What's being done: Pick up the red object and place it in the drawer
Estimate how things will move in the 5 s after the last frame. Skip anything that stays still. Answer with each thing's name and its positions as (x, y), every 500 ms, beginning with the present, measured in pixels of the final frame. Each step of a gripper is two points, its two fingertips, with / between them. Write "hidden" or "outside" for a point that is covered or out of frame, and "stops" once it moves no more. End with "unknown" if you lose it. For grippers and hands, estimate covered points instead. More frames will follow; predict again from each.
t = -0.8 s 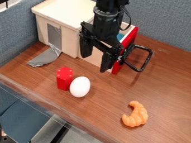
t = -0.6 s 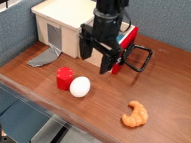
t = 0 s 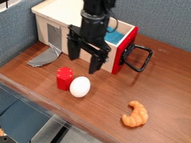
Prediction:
red hexagonal block: (65, 79) (65, 79) (65, 79) (65, 79) (65, 79) (65, 79) (65, 78) (64, 77) (67, 73) (71, 67) (92, 52)
white egg: (80, 87) (80, 87) (80, 87) (80, 87) (80, 87) (80, 87) (80, 87) (82, 87) (83, 88) (84, 89) (82, 85)
black robot gripper: (73, 59)/(92, 73) (64, 57)/(83, 70) (60, 60)/(79, 73) (56, 64)/(75, 75) (53, 67)/(72, 78) (50, 70)/(69, 82) (49, 72)/(67, 84) (50, 74)/(66, 84) (53, 70)/(69, 80) (57, 64)/(73, 75) (78, 49)/(95, 59)

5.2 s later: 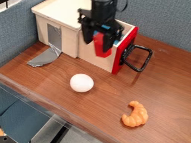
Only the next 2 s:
red hexagonal block: (102, 45) (114, 27) (114, 23) (108, 25) (106, 34)
white egg: (82, 83) (80, 88) (85, 85) (80, 87) (82, 87)
black robot gripper: (88, 43)/(105, 51) (100, 26)/(117, 33) (100, 21)/(117, 28) (95, 24)/(112, 30) (93, 23)/(112, 30)

